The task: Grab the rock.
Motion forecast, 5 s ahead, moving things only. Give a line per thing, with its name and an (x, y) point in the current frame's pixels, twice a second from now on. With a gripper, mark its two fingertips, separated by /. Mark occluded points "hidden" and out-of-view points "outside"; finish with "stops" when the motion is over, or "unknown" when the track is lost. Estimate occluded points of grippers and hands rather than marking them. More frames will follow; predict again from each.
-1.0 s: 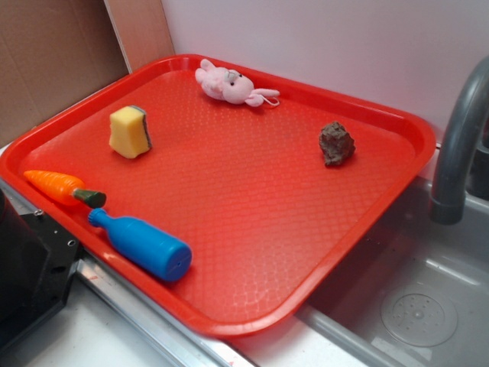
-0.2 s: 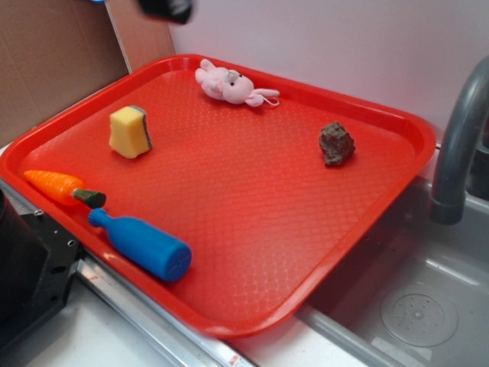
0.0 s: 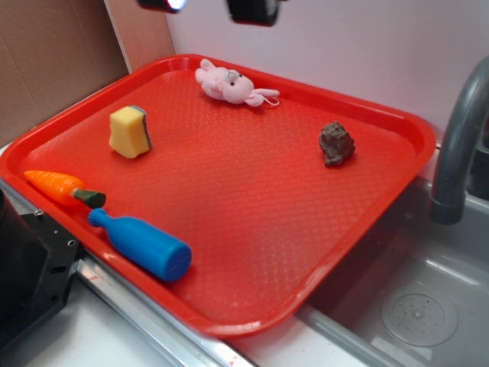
brown rock: (336, 144) (336, 144) (336, 144) (339, 139) (346, 133) (346, 133) (346, 133) (346, 133) (346, 133) (336, 127) (326, 121)
robot's right gripper: (178, 16)/(249, 24) (200, 19)/(272, 25) (255, 49)/(326, 53) (286, 146)/(355, 149) (330, 131)/(392, 138) (318, 104)/(367, 110) (316, 107)/(373, 116) (318, 105)/(381, 112) (317, 132)/(377, 143) (328, 136)/(371, 145) (315, 119)/(354, 125)

